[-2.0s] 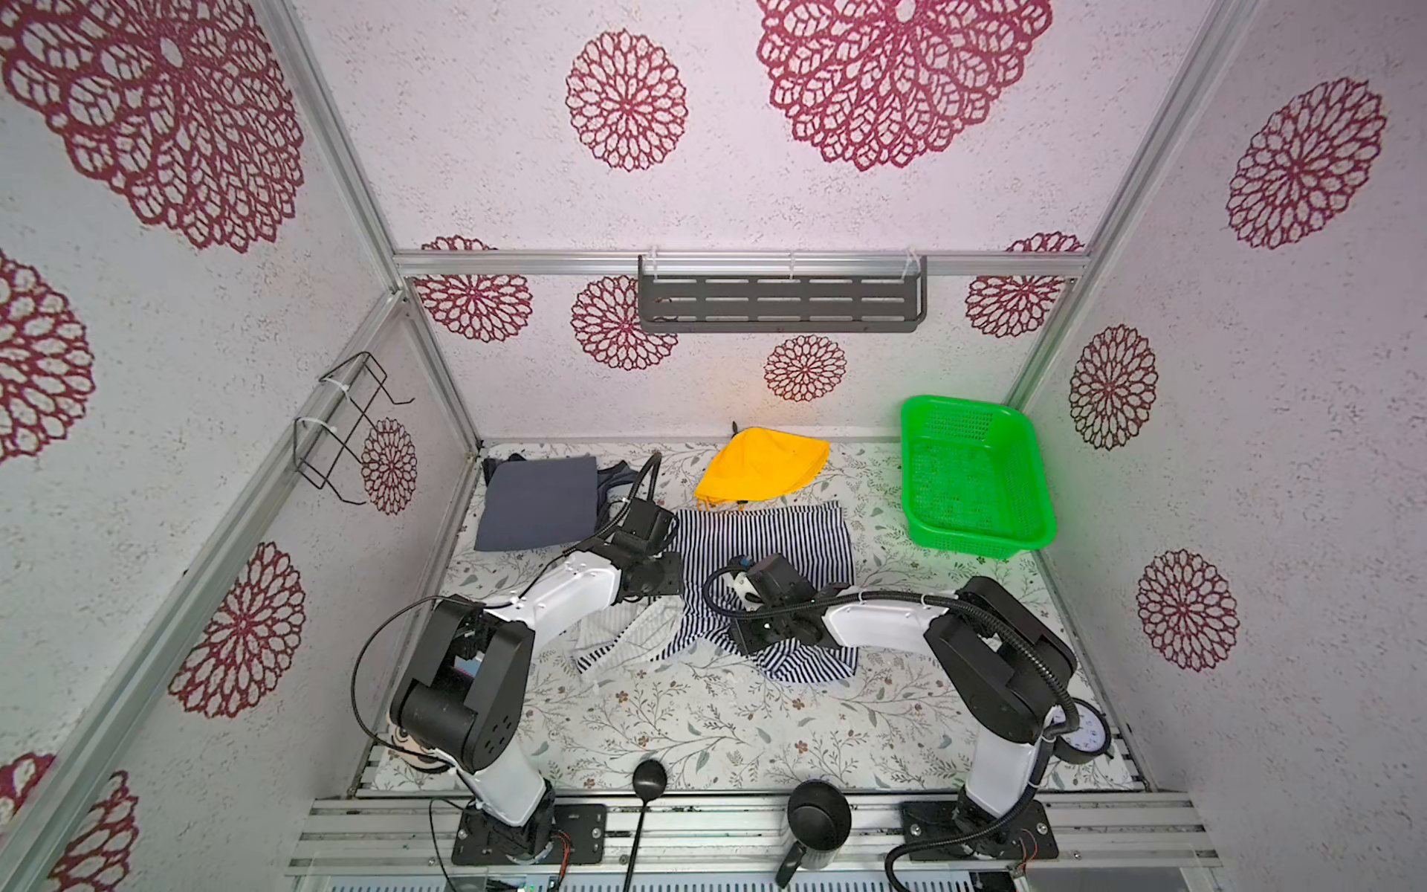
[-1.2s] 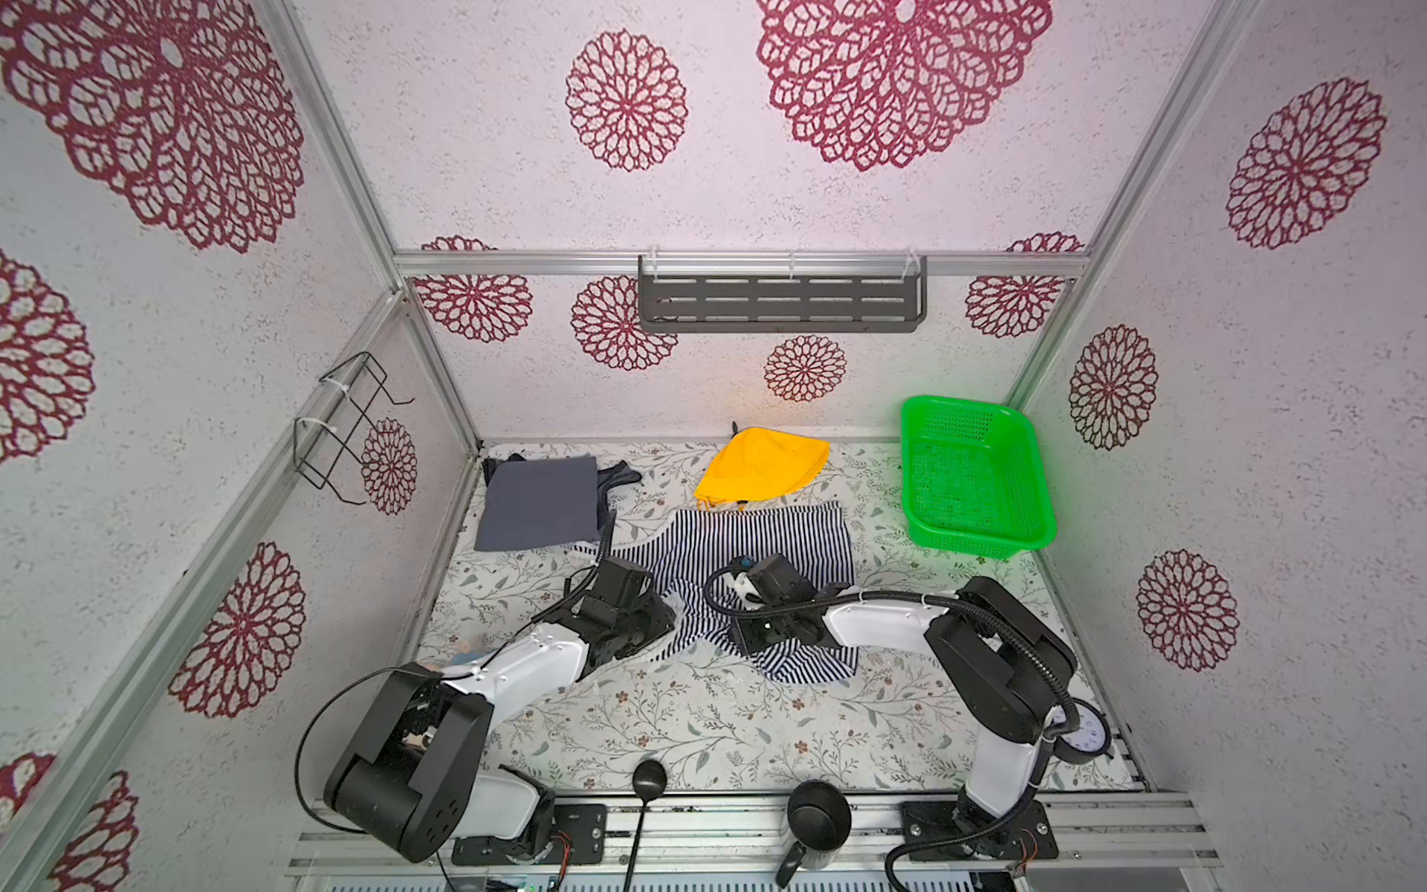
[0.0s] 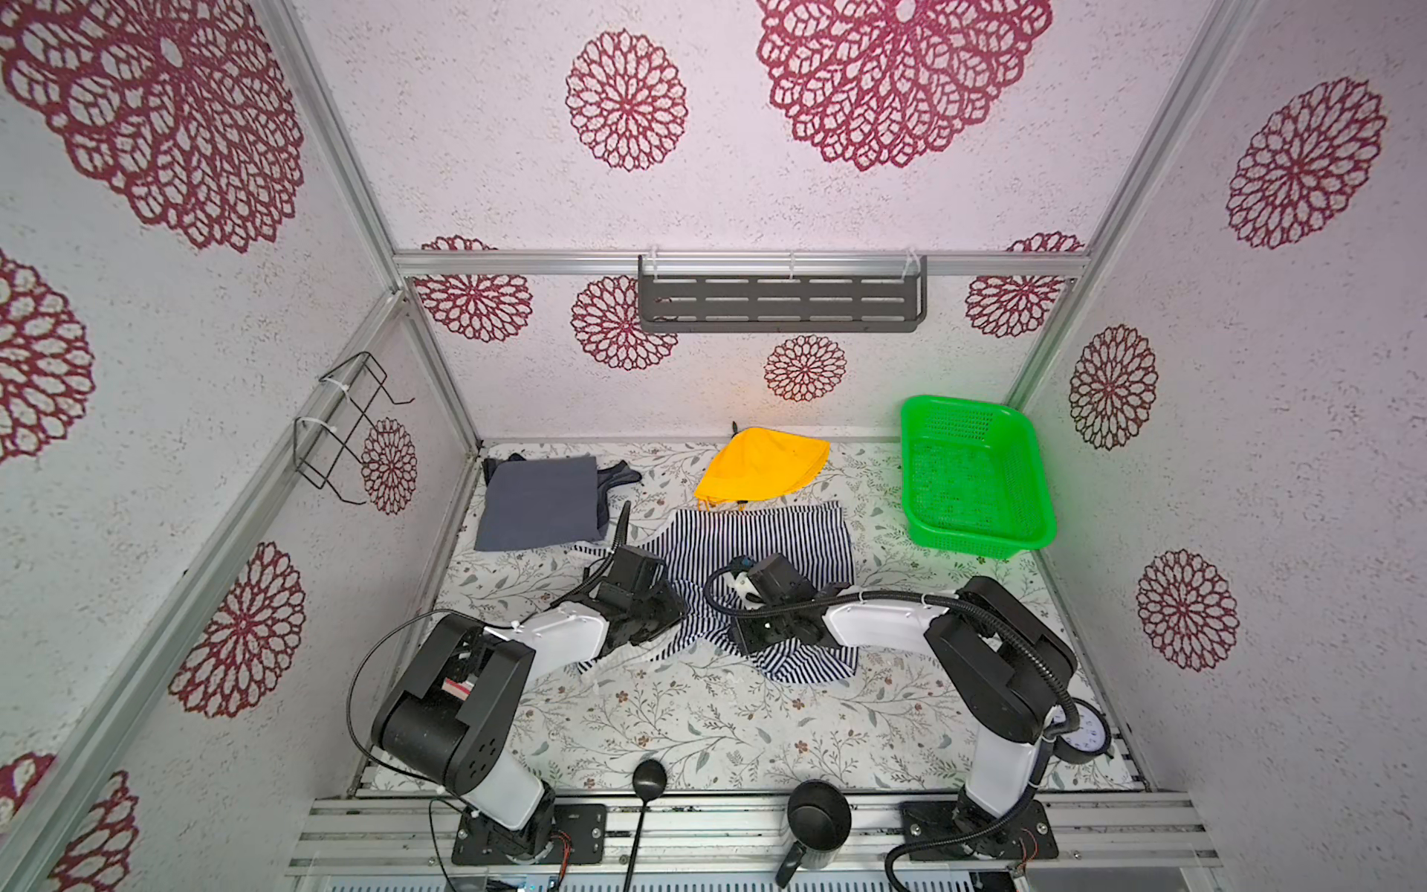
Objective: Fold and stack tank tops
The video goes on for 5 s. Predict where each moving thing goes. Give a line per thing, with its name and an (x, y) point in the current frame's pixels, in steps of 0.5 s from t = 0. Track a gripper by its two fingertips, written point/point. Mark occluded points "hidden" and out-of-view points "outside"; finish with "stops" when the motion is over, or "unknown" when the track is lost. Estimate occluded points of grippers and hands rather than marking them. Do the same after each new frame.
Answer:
left gripper: (682, 613)/(673, 627) (680, 613)/(673, 622) (676, 622)/(669, 631) (668, 663)/(661, 672) (656, 698)/(650, 706) (652, 709)/(646, 718) (650, 709)/(643, 718) (645, 709)/(639, 718) (652, 668)/(645, 677) (658, 616)/(651, 624) (661, 586)/(655, 593)
right gripper: (738, 640)/(745, 649) (738, 640)/(745, 649) (753, 641)/(759, 650) (816, 645)/(822, 654) (825, 651)/(833, 660) (807, 660)/(816, 669) (826, 661)/(833, 670) (862, 685)/(867, 694) (855, 654)/(860, 663) (853, 622)/(858, 631) (849, 604)/(854, 613)

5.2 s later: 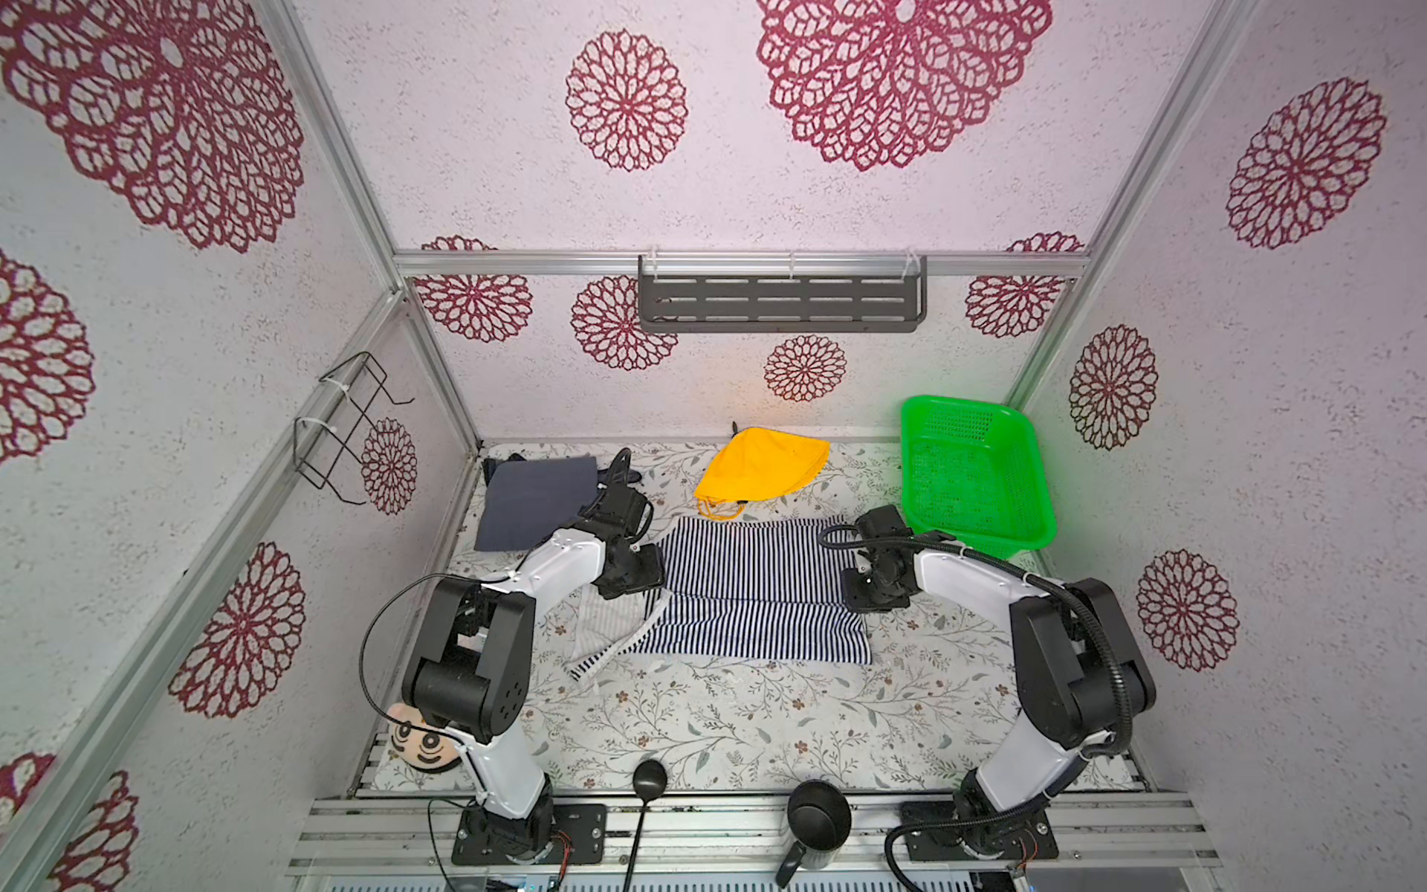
left gripper: (662, 580)/(656, 586) (634, 631)/(620, 643) (611, 670)/(591, 688) (609, 665)/(589, 685) (599, 647)/(587, 661) (579, 648)/(569, 658) (577, 642)/(563, 659) (598, 586)/(580, 606) (664, 509)/(646, 524) (718, 522)/(698, 533) (716, 526)/(696, 535)
right gripper: (845, 600)/(852, 609) (854, 621)/(863, 636) (860, 639)/(871, 659) (859, 646)/(870, 664) (864, 653)/(870, 664) (870, 656)/(877, 665) (878, 655)/(887, 669) (878, 603)/(884, 620) (871, 541)/(878, 557) (858, 527)/(864, 545) (855, 532)/(861, 548)

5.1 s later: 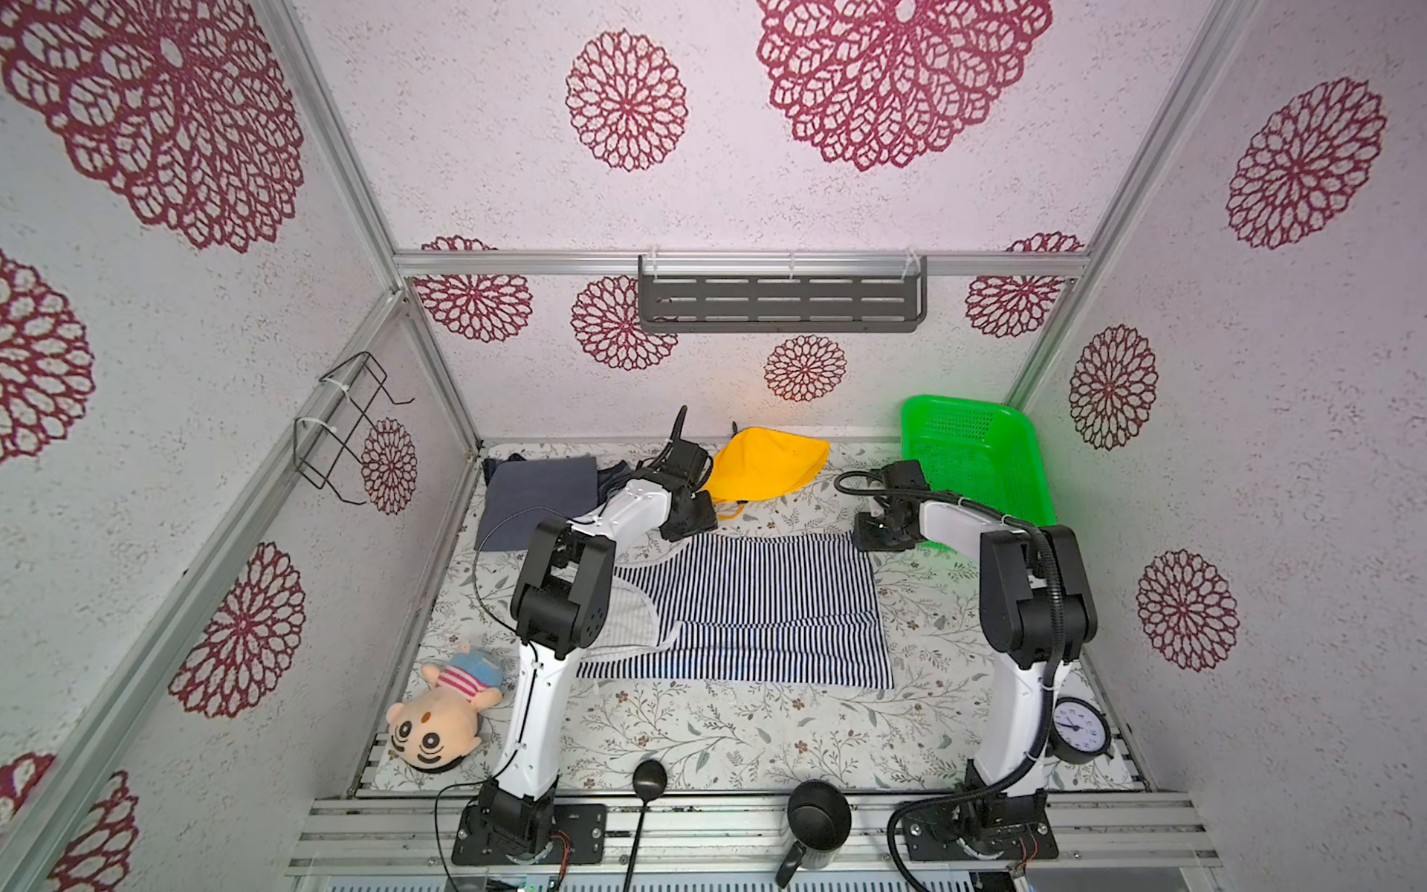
left gripper: (716, 526)/(696, 535) (714, 528)/(697, 535) (712, 530)/(699, 535) (711, 533)/(703, 538) (711, 535)/(705, 540) (707, 546)/(701, 550) (703, 559)/(697, 564) (701, 570)/(694, 574) (699, 580)/(692, 585) (706, 605)/(698, 611) (715, 620)/(706, 627)
right gripper: (854, 533)/(861, 549) (852, 534)/(859, 547) (852, 537)/(858, 546) (852, 537)/(858, 546) (853, 537)/(860, 546) (863, 553)/(869, 562) (871, 570)/(876, 579) (873, 580)/(879, 589) (875, 589)/(882, 598) (867, 604)/(874, 613) (861, 613)/(867, 622)

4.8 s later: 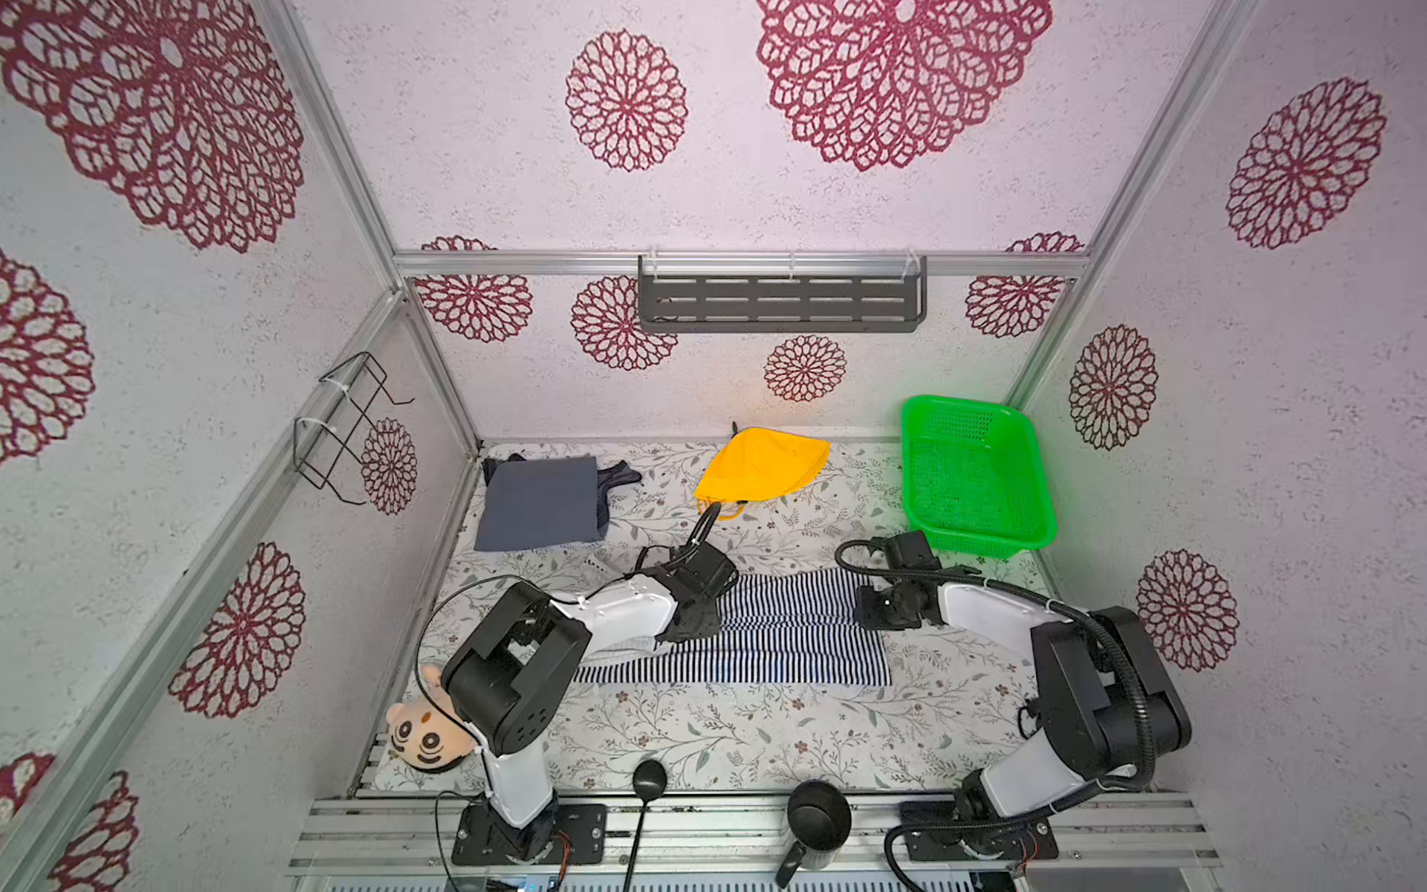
left gripper: (713, 627)/(705, 633) (714, 613)/(704, 619) (705, 607)/(693, 615) (705, 589)/(689, 600) (682, 611)/(667, 627) (676, 627)/(667, 633) (705, 558)/(696, 565) (701, 535)/(690, 544) (734, 592)/(717, 606) (796, 708)/(778, 727) (804, 735)/(786, 754)
right gripper: (858, 615)/(865, 624) (862, 611)/(869, 621) (859, 608)/(865, 620) (849, 584)/(856, 595) (849, 584)/(854, 593) (843, 598)/(849, 607) (835, 626)/(842, 636) (820, 631)/(830, 646) (830, 635)/(842, 650) (836, 639)/(847, 657) (836, 649)/(847, 667)

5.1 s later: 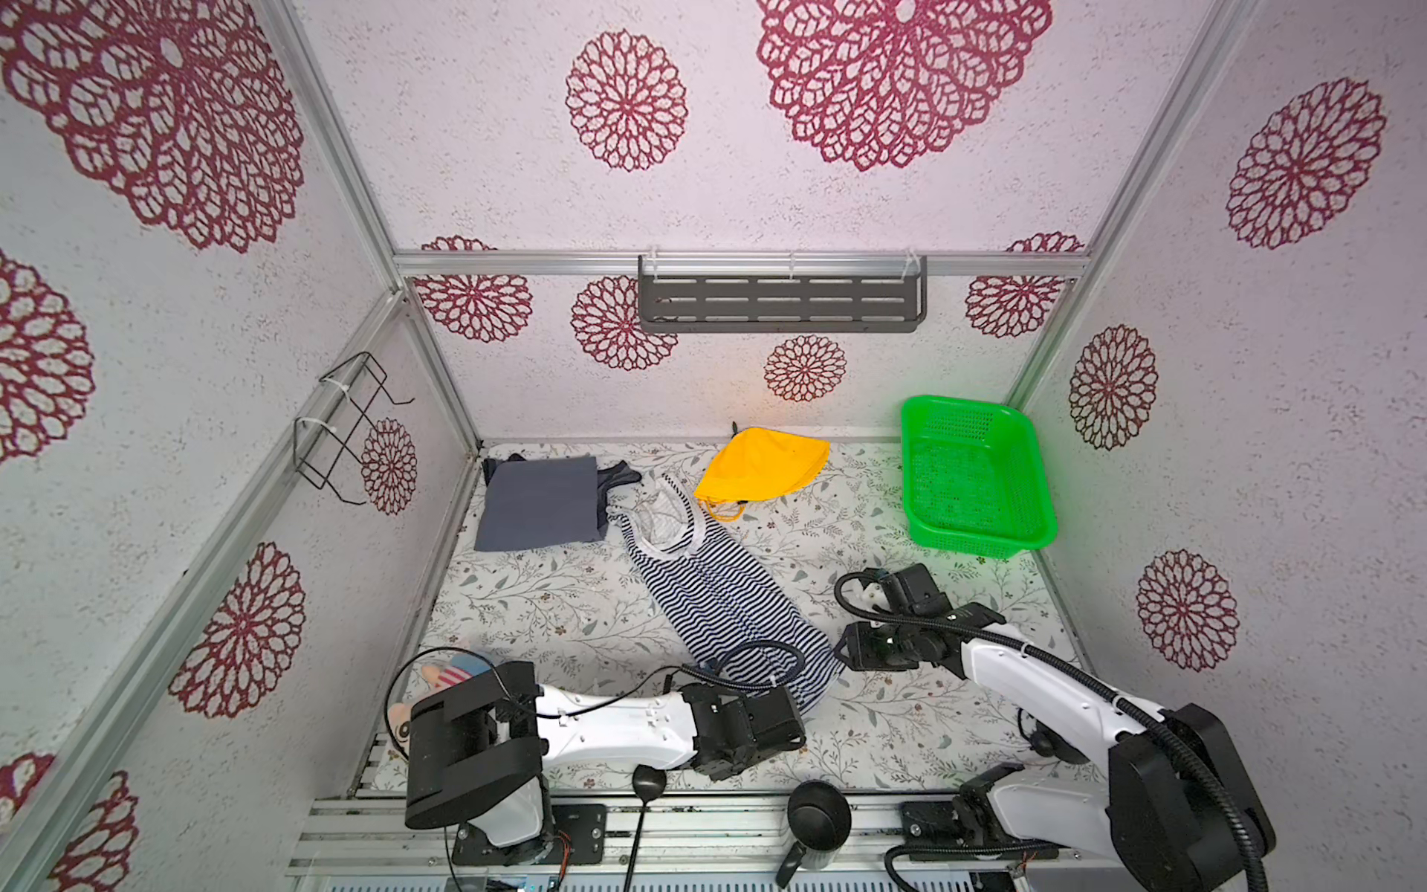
navy and white striped tank top: (727, 620) (727, 620) (727, 620) (728, 621) (730, 624) (727, 627) (708, 600) (700, 592) (693, 586) (693, 586) (712, 600)
left gripper: (803, 736)/(785, 754) (798, 738)/(785, 754) (794, 741)/(786, 752) (791, 743)/(784, 752) (790, 750)/(783, 759) (776, 750)/(770, 759) (697, 663)/(690, 672) (657, 622)/(649, 633) (650, 594)/(637, 612) (693, 676)/(680, 690) (691, 670)/(681, 680)
right gripper: (836, 651)/(847, 669) (838, 658)/(847, 676) (835, 659)/(843, 672) (841, 665)/(847, 673) (854, 675)/(861, 684) (844, 665)/(850, 674) (793, 588)/(799, 596) (756, 551)/(764, 561) (757, 554)/(771, 568) (768, 592)/(779, 605) (779, 635)/(789, 647)

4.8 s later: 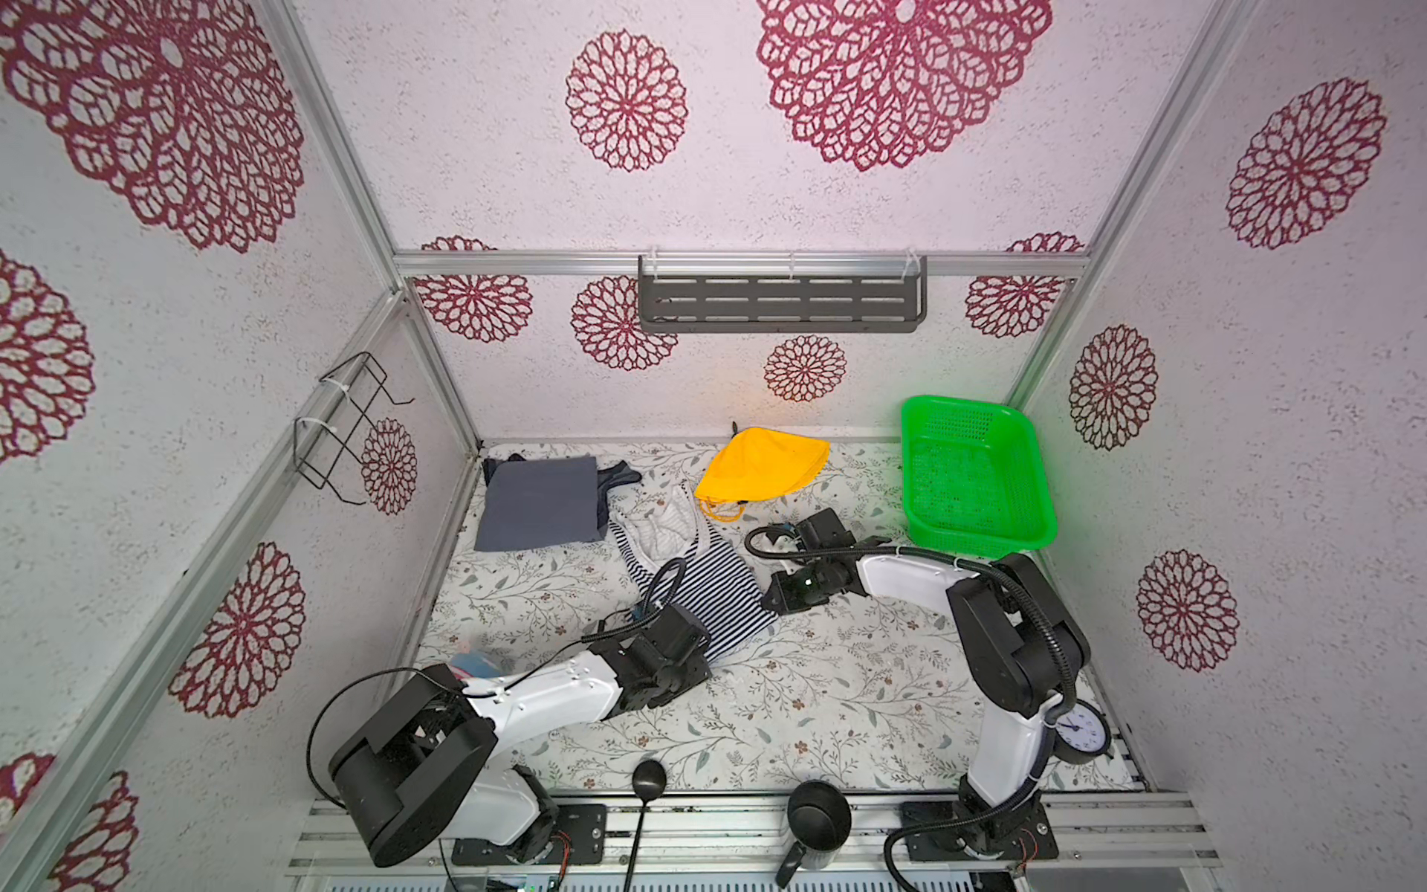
navy and white striped tank top: (693, 586) (734, 615) stops
left gripper: (707, 671)/(698, 680) (673, 669)/(662, 680) (675, 632)/(664, 647) (674, 614)/(667, 625) (677, 601)/(672, 610) (686, 590)/(678, 600) (695, 577)/(682, 595) (709, 643)/(693, 661) (711, 677)/(696, 692) stops
right gripper: (763, 602)/(771, 611) (798, 673)/(809, 687) (786, 616)/(797, 631) (781, 590)/(788, 601) (786, 584)/(792, 593) (792, 580)/(800, 591) (799, 590)/(812, 610) (806, 645)/(820, 665) (800, 671)/(813, 689) (793, 678)/(803, 689) (798, 673)/(804, 679)

